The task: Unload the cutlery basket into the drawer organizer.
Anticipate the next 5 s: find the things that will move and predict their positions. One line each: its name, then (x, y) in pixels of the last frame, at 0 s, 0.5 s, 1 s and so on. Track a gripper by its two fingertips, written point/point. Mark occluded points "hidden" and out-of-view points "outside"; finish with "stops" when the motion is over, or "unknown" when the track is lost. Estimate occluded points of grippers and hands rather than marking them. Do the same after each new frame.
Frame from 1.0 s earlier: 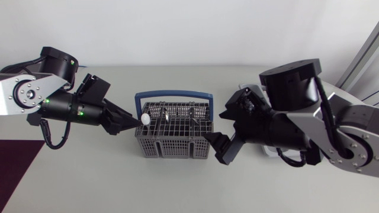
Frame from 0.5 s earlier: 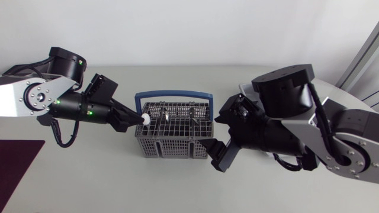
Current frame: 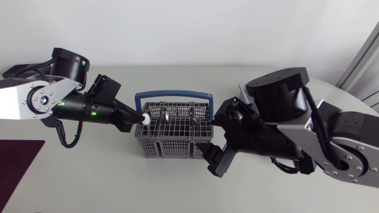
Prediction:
white plastic spoon: (147, 124) (147, 124) (148, 123) (146, 122) (141, 116) (138, 109) (157, 120) (182, 160) (187, 164) (192, 168) (197, 170)
robot's left gripper: (140, 119)/(148, 126) (145, 121)/(150, 126) (148, 123)/(150, 125) (147, 122)/(149, 124) (140, 117)/(142, 119) (131, 107)/(133, 109) (151, 120)/(152, 124) (174, 173)/(173, 178) (188, 168)/(186, 172) (189, 170)/(188, 174) (192, 166)/(187, 177)
robot's right gripper: (195, 148)/(212, 124) (193, 150)/(210, 125) (192, 150)/(209, 126) (190, 152)/(207, 127) (187, 156)/(204, 129) (190, 153)/(208, 125) (193, 165)/(208, 127) (193, 192)/(201, 150) (195, 191)/(198, 165) (195, 180)/(196, 173) (195, 179)/(195, 178)

